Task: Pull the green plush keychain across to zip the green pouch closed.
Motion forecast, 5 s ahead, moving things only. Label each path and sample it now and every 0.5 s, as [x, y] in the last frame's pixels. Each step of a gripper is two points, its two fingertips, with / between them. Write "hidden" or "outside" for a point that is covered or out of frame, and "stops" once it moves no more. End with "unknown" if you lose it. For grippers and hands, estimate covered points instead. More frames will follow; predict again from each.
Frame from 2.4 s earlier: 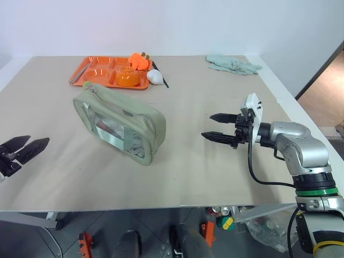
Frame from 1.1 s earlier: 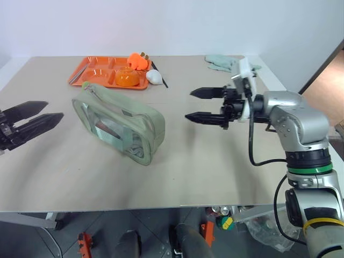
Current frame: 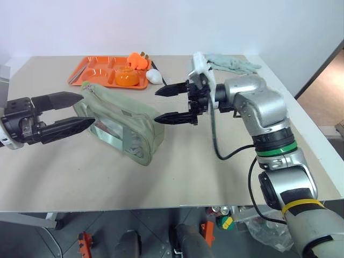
green zippered pouch: [120, 123] [120, 123] [120, 123] [119, 122] [114, 118] [138, 116] [146, 129] [151, 129] [153, 131] [155, 133] [155, 134]
green plush keychain: [86, 88] [86, 88] [86, 88] [87, 88] [71, 91] [90, 101] [92, 120] [97, 117] [102, 116] [103, 118] [103, 119]
left gripper: [84, 97]/[96, 119] [79, 102]/[91, 123] [78, 101]/[90, 122] [81, 107]/[93, 126] [83, 104]/[94, 125] [81, 103]/[93, 122] [77, 102]/[88, 119] [74, 100]/[86, 116] [75, 98]/[87, 114] [75, 98]/[87, 113] [74, 106]/[85, 118]
right gripper: [155, 94]/[154, 120] [148, 109]/[145, 137] [143, 117]/[140, 145] [139, 117]/[132, 142] [140, 123]/[133, 132] [170, 106]/[164, 114] [180, 112]/[174, 122] [186, 114]/[180, 124] [181, 116]/[180, 131] [200, 105]/[202, 128] [206, 115]/[207, 141]

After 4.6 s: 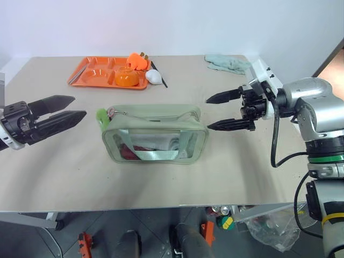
green plush keychain: [103, 119] [103, 119] [103, 119] [103, 119] [102, 120] [103, 120] [104, 118] [113, 97] [139, 95] [142, 89] [150, 118]
left gripper: [75, 98]/[87, 112] [74, 108]/[84, 120] [99, 108]/[106, 126] [91, 103]/[99, 116] [81, 125]/[93, 127] [101, 128]/[105, 130] [103, 124]/[105, 126] [111, 99]/[112, 101] [136, 93]/[137, 96] [138, 85]/[139, 89] [149, 103]/[151, 112]
right gripper: [205, 102]/[207, 127] [206, 119]/[207, 144] [197, 121]/[196, 143] [198, 129]/[193, 135] stops

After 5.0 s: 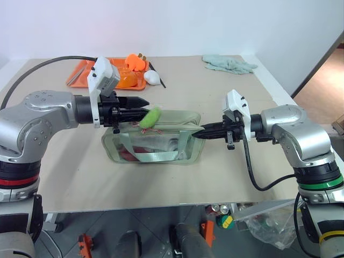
green plush keychain: [150, 118] [147, 141] [144, 141] [142, 141] [143, 141] [142, 140] [144, 141] stops
left gripper: [149, 103]/[151, 112] [110, 71]/[126, 82] [91, 146]/[101, 161] [100, 134]/[111, 148] [112, 140]/[114, 142] [112, 140]/[115, 141] [114, 139]/[116, 141] stops
right gripper: [196, 129]/[191, 135] [196, 129]/[191, 135] [193, 128]/[189, 134] [192, 129]/[188, 135] [193, 129]/[189, 135] [209, 105]/[203, 124] [194, 111]/[206, 144] [166, 134]/[170, 161] [158, 135]/[158, 155] [154, 134]/[152, 146] [150, 133]/[146, 139]

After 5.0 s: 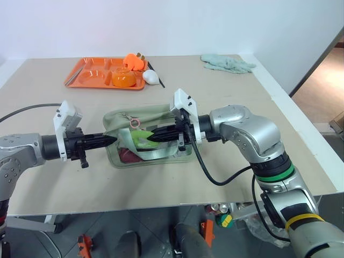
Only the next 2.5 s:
green plush keychain: [145, 139] [171, 122] [196, 105] [219, 106] [216, 126] [216, 136]
right gripper: [150, 133]/[146, 139] [176, 116]/[174, 122] [203, 98]/[201, 104] [223, 100]/[221, 105] [216, 123]/[215, 127] [216, 134]/[214, 138]

